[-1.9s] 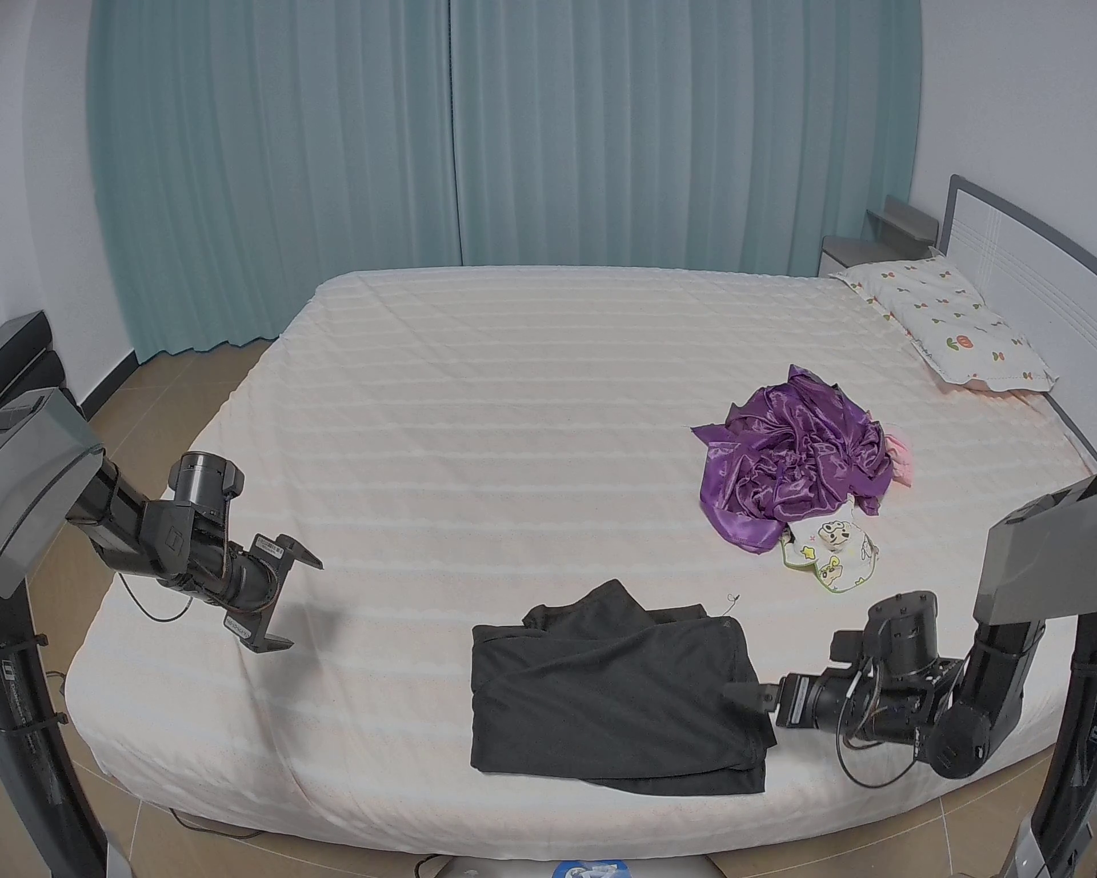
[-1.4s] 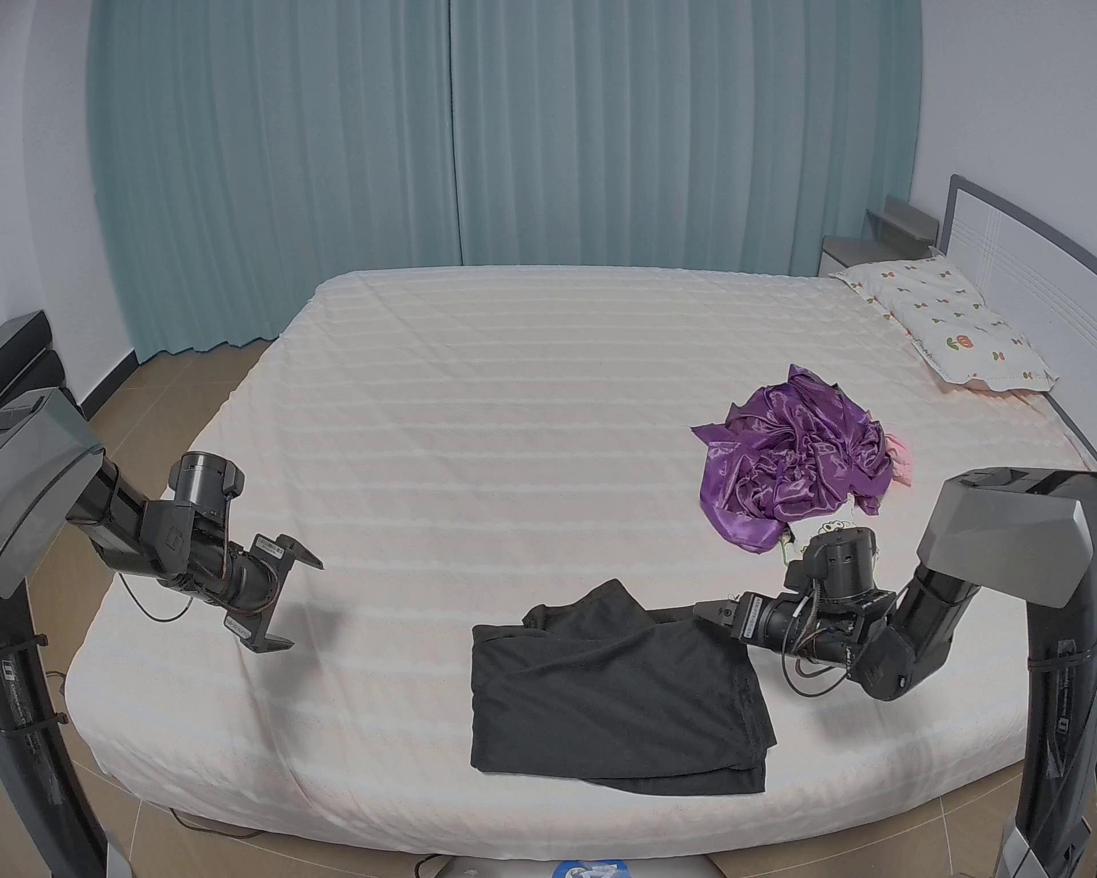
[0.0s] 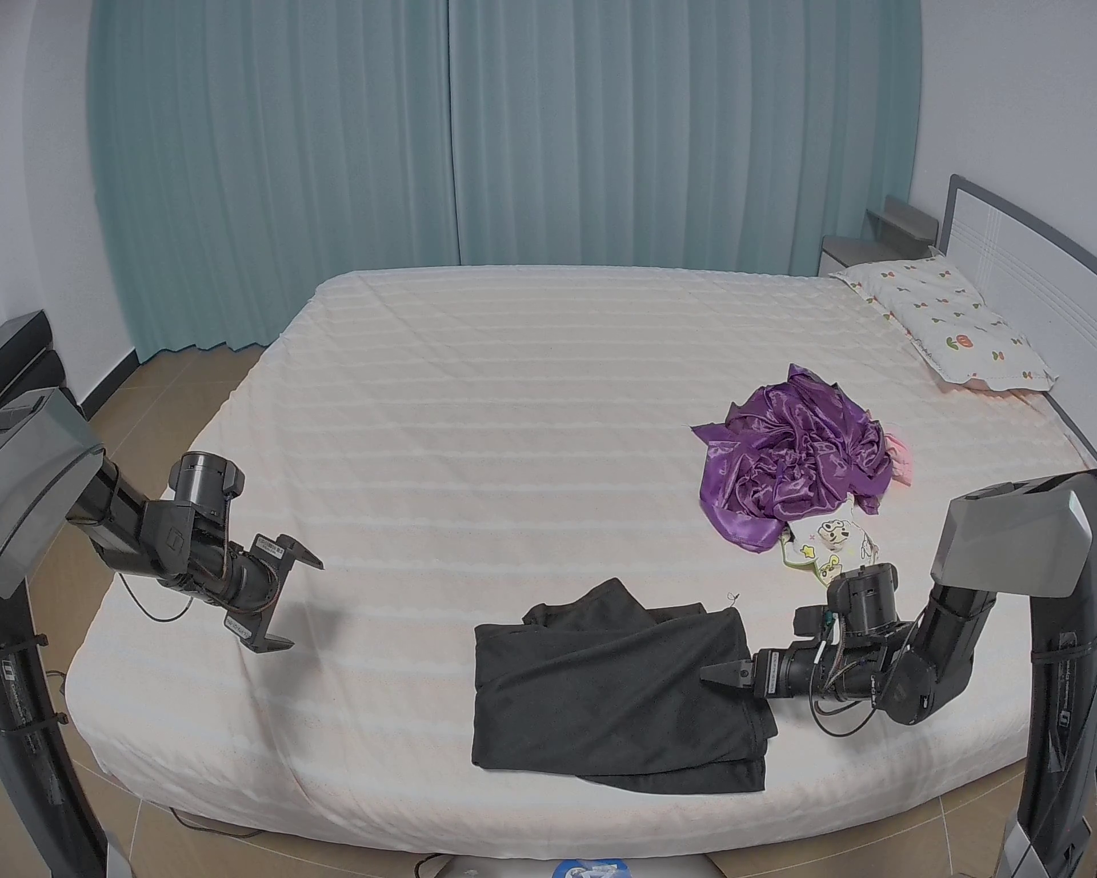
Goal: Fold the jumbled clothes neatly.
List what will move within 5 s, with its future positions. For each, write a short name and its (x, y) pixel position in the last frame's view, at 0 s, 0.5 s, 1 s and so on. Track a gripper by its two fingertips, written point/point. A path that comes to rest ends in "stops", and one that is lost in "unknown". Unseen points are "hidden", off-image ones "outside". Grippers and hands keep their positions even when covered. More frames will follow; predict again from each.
black folded garment: (619, 693) (619, 691) (617, 689) (620, 683) (624, 670) stops
robot's right gripper: (701, 670)/(754, 670) (651, 671)/(704, 673) (659, 674)/(663, 674) (668, 660)/(673, 661) (682, 641)/(687, 642) (679, 637)/(683, 637) (677, 637)/(681, 638) (678, 629)/(682, 629) (688, 632)/(692, 633) (691, 636)/(695, 637) (678, 639)/(696, 641)

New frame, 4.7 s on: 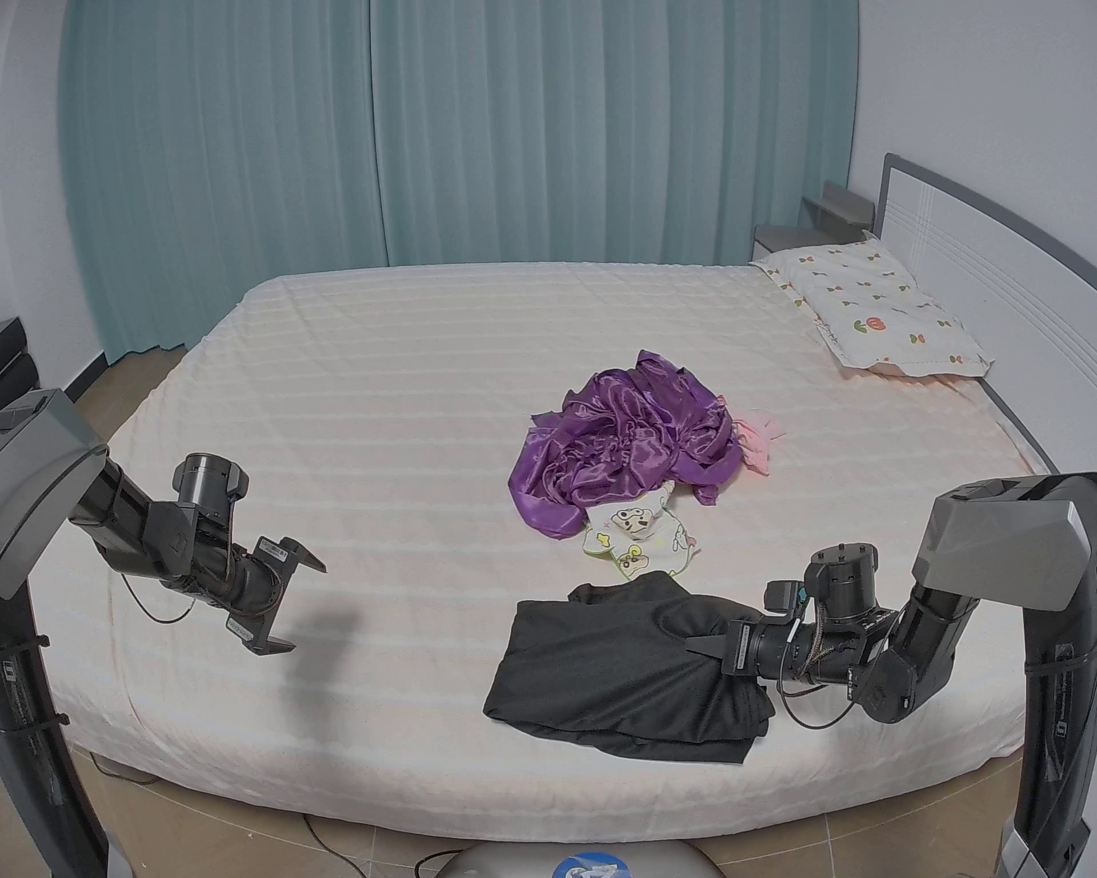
robot's right gripper: (690, 637)/(694, 638) (666, 639)/(714, 646) (707, 644)/(755, 666) (722, 618)/(757, 641) (748, 610)/(752, 613) (734, 624)/(780, 656) (708, 668)/(757, 688) (736, 709)/(739, 710) (743, 721)/(758, 723) (732, 656)/(782, 672) (720, 600)/(754, 625)

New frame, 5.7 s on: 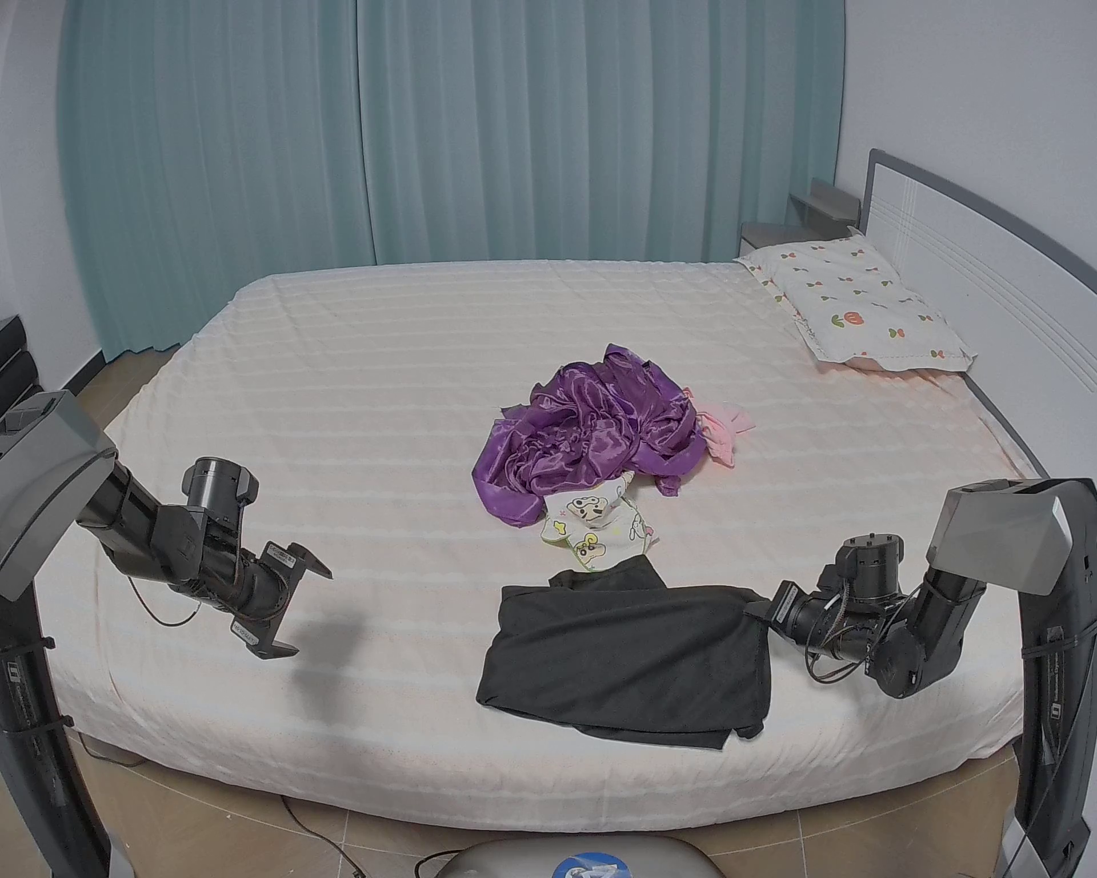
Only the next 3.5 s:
robot's left gripper: (297, 647)/(329, 576) (292, 641)/(327, 570) (225, 571)/(266, 485) (82, 572)/(106, 499) outside/(40, 711) (37, 732)/(99, 760) (37, 729)/(108, 757) (36, 729)/(108, 757)
robot's right gripper: (748, 601)/(758, 610) (763, 541)/(802, 582) (864, 483)/(900, 521) (990, 555)/(1015, 565) (1068, 738)/outside (1025, 770)/(1083, 699) (1020, 756)/(1081, 714) (1028, 744)/(1091, 687)

